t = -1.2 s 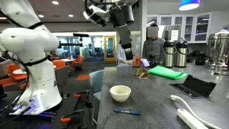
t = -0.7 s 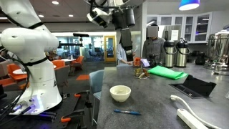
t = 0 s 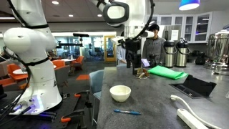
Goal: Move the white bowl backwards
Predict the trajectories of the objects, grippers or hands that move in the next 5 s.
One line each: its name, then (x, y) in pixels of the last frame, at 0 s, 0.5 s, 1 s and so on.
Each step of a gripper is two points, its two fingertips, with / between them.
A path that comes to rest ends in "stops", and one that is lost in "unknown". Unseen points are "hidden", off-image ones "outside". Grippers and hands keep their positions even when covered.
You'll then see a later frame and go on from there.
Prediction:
white bowl: (120, 94) (120, 94) (120, 94) (122, 94) (124, 94) (126, 94) (136, 96) (145, 98) (148, 99) stops
gripper: (135, 74)/(129, 68) (142, 87)/(133, 80) (137, 97)/(129, 87) (131, 102)/(124, 91) (127, 103)/(123, 97) (130, 101)/(129, 100) (144, 102)/(143, 101) (152, 107)/(150, 106) (159, 109)/(154, 103) (166, 93)/(156, 83) (159, 76)/(154, 72)

